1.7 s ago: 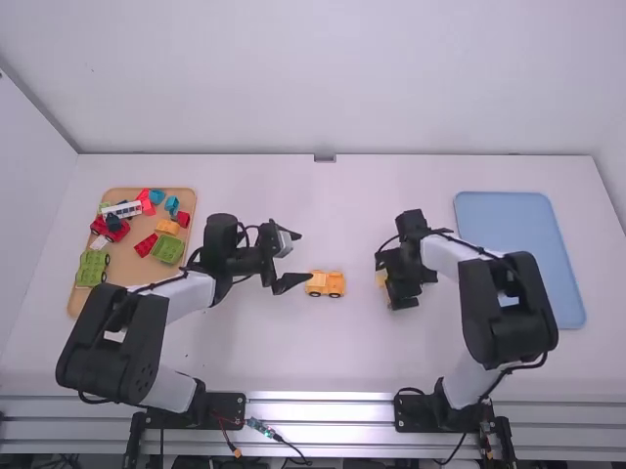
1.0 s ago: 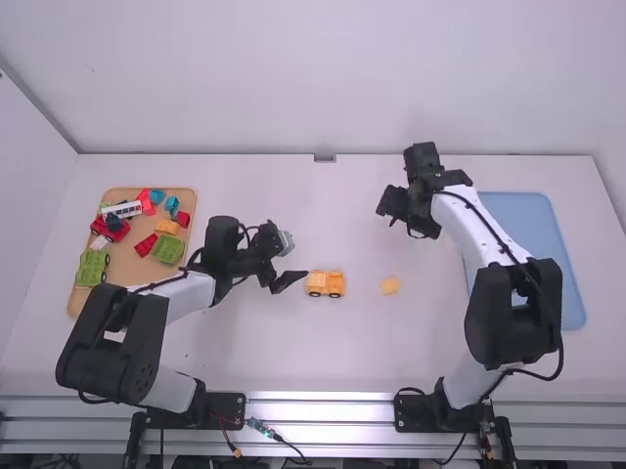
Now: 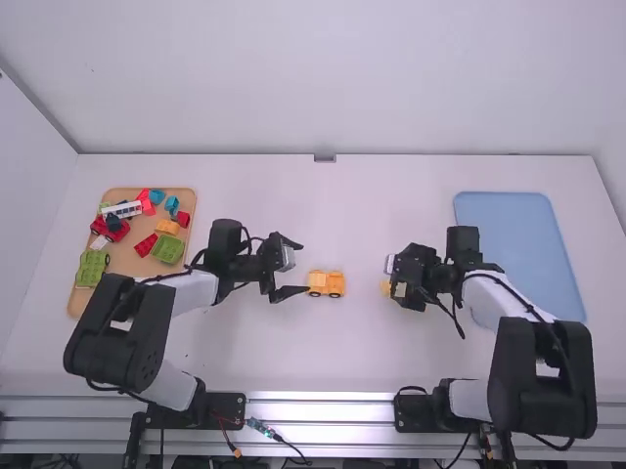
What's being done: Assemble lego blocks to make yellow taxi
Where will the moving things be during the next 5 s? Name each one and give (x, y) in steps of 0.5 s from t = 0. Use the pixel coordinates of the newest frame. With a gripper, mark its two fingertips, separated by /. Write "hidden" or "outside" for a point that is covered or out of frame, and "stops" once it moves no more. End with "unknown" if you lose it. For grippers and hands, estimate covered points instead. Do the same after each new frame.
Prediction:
small yellow block: (389, 288) (389, 287) (389, 286) (389, 286) (390, 286) (390, 285) (390, 284) (389, 282) (388, 280) (375, 274) (362, 272)
robot's left gripper: (303, 248)/(309, 286) (309, 255)/(312, 293) (322, 258)/(322, 294) (324, 261)/(325, 297) (323, 267)/(324, 303) (325, 264)/(326, 300) (324, 267)/(325, 302) (324, 267)/(325, 303) (325, 267)/(326, 301) (330, 271)/(330, 296) (330, 272)/(331, 295)
robot's right gripper: (392, 296)/(397, 256) (391, 301)/(385, 263) (390, 299)/(382, 270) (389, 302)/(382, 272) (385, 299)/(381, 269) (388, 295)/(382, 271) (387, 292)/(383, 275) (387, 291)/(385, 280) (387, 288)/(385, 278) (371, 278)/(368, 268) (361, 274)/(358, 264)

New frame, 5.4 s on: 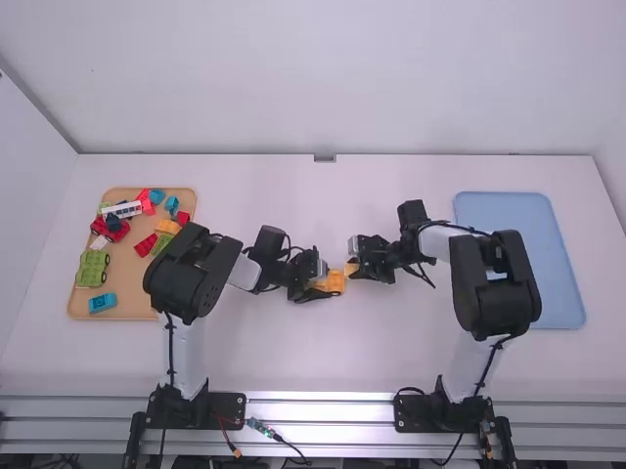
small yellow block: (354, 270) (348, 272) (342, 275) (336, 278) stops
robot's right gripper: (350, 275)/(349, 264) (339, 280)/(339, 270) (334, 282)/(334, 272) (333, 281)/(333, 271) (331, 285)/(331, 274) (331, 286)/(331, 276) (332, 300)/(331, 264) (341, 274)/(341, 274) (334, 279)/(334, 279) (332, 275)/(332, 275) (328, 277)/(328, 277)

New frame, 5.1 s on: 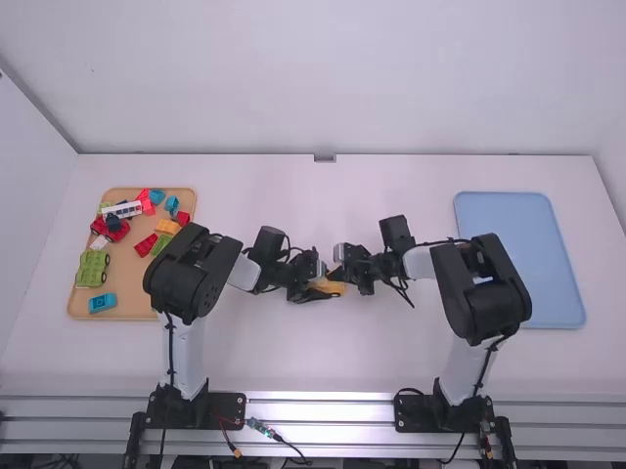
robot's left gripper: (331, 274)/(331, 295) (330, 274)/(330, 295) (331, 275)/(331, 296) (331, 268)/(331, 303) (311, 265)/(317, 297) (220, 233)/(252, 252) (122, 217)/(156, 194) (133, 215)/(157, 183) (144, 220)/(162, 189) (156, 230)/(170, 204) (156, 230)/(167, 208)
robot's right gripper: (329, 277)/(329, 277) (327, 278)/(327, 278) (343, 261)/(343, 261) (357, 266)/(375, 236) (360, 264)/(381, 235) (362, 262)/(382, 233) (361, 254)/(382, 225) stops

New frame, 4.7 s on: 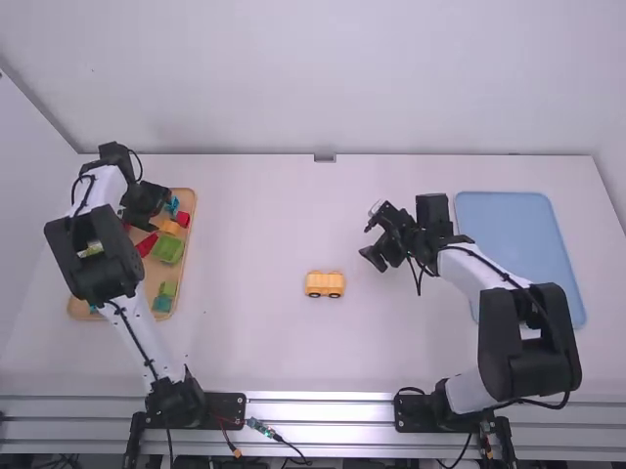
small red block: (181, 219) (181, 220) (180, 224) (179, 229) (178, 231) (176, 233) stops
robot's left gripper: (157, 227)/(169, 205) (158, 232)/(169, 211) (159, 235)/(170, 214) (159, 240)/(168, 223) (158, 241)/(167, 227) (156, 239)/(161, 230) (152, 244)/(160, 232) (146, 242)/(157, 227) (150, 237)/(154, 232) (145, 243)/(156, 229) (144, 243)/(153, 231)

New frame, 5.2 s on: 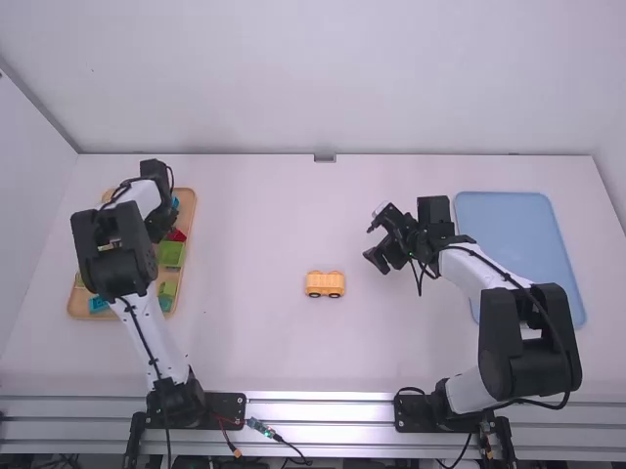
yellow roof block: hidden hidden hidden hidden hidden hidden hidden hidden (304, 251) (308, 257) (315, 268)
robot's left gripper: (150, 240)/(158, 230) (148, 243)/(155, 231) (144, 244)/(152, 231) (146, 240)/(148, 236) (143, 246)/(147, 240) (139, 227)/(144, 221) (209, 182)/(218, 180) (265, 223)/(271, 229) (295, 245)/(298, 254) (298, 255)/(300, 264) (309, 263)/(309, 273)
robot's right gripper: (365, 253)/(388, 227) (366, 253)/(390, 227) (366, 253)/(390, 227) (366, 254)/(390, 228) (366, 254)/(390, 227) (366, 253)/(390, 226) (366, 257)/(389, 230) (343, 284)/(355, 248) (337, 305)/(348, 267) (332, 296)/(338, 260) (326, 297)/(330, 261)

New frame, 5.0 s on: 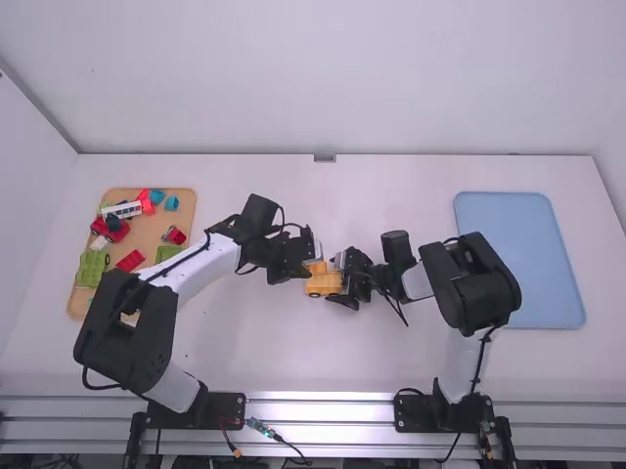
yellow roof block: (315, 268) (317, 272) (320, 277) (322, 278) (322, 278) (323, 278) (324, 278) stops
robot's left gripper: (309, 263)/(309, 273) (310, 269)/(311, 278) (315, 269)/(316, 278) (319, 273)/(319, 282) (318, 273)/(318, 282) (317, 273)/(318, 281) (321, 275)/(321, 283) (322, 274)/(323, 283) (325, 272)/(326, 281) (329, 271)/(330, 280) (316, 261)/(318, 270)

